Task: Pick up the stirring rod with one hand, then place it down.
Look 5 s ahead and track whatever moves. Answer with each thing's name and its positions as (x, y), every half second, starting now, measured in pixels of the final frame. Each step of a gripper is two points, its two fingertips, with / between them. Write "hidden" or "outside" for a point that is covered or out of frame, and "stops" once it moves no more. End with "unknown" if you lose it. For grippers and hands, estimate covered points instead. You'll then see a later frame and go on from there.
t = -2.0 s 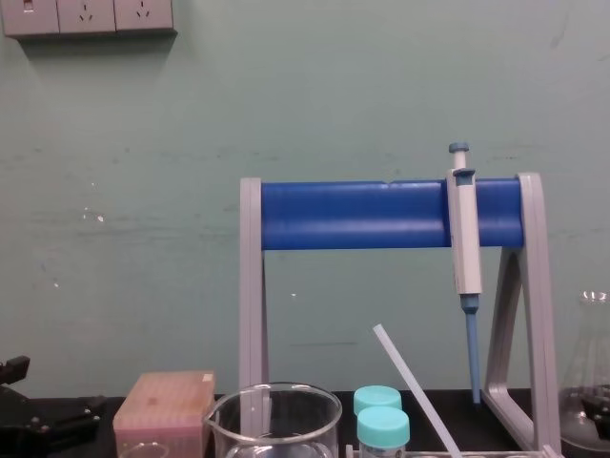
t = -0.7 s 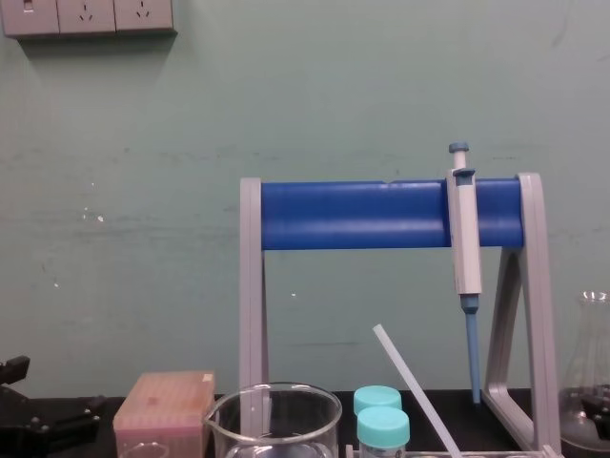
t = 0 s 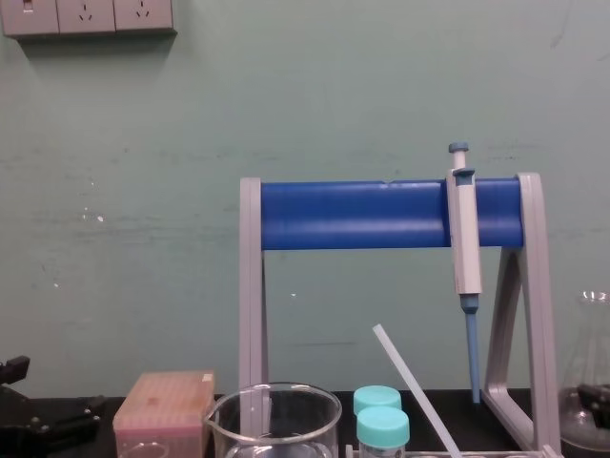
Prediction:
white stirring rod: (446, 438) (446, 438) (446, 438) (446, 438) (446, 438) (446, 438) (447, 437) (455, 412) (474, 353) (524, 240) (544, 212)
right black gripper: (580, 396)/(608, 366) (488, 350)/(543, 324) (402, 364)/(450, 336) (384, 369)/(429, 343) (367, 374)/(409, 349) (349, 380)/(388, 356) (363, 373)/(380, 362) (384, 340)/(389, 336) (415, 267)/(421, 264) (481, 141)/(486, 138) (503, 111)/(508, 108)

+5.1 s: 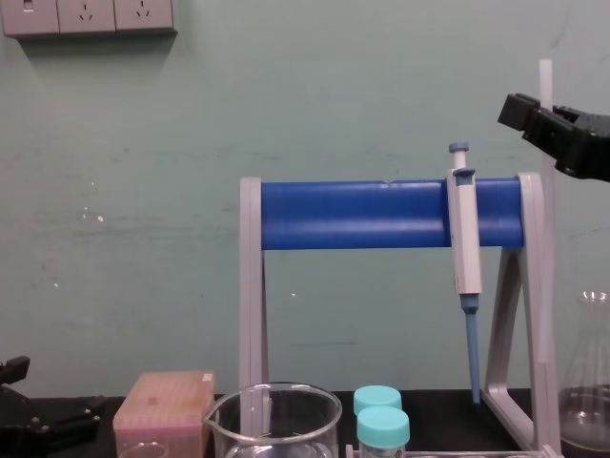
white stirring rod: (546, 211) (545, 215) (544, 220) (543, 224) (541, 227) (531, 243) (501, 293) (474, 335) (452, 366) (451, 406) (450, 421)
right black gripper: (504, 111)/(510, 108) (503, 115)/(508, 112) (501, 120)/(507, 117) (499, 123)/(505, 121) (497, 127)/(503, 124) (484, 144)/(490, 141) (450, 199)/(455, 196) (419, 246)/(425, 242) (395, 278)/(401, 275) (389, 324)/(395, 321) (384, 343)/(390, 338)

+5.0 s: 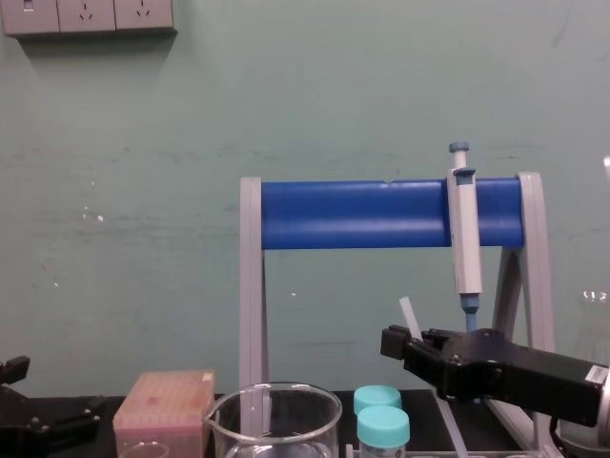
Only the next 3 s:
white stirring rod: (450, 421) (449, 421) (446, 438) stops
right black gripper: (384, 343)/(390, 338) (381, 343)/(388, 338) (367, 348)/(398, 331) (397, 358)/(440, 334) (470, 370)/(510, 345) (520, 375)/(552, 349) (570, 379)/(593, 352)

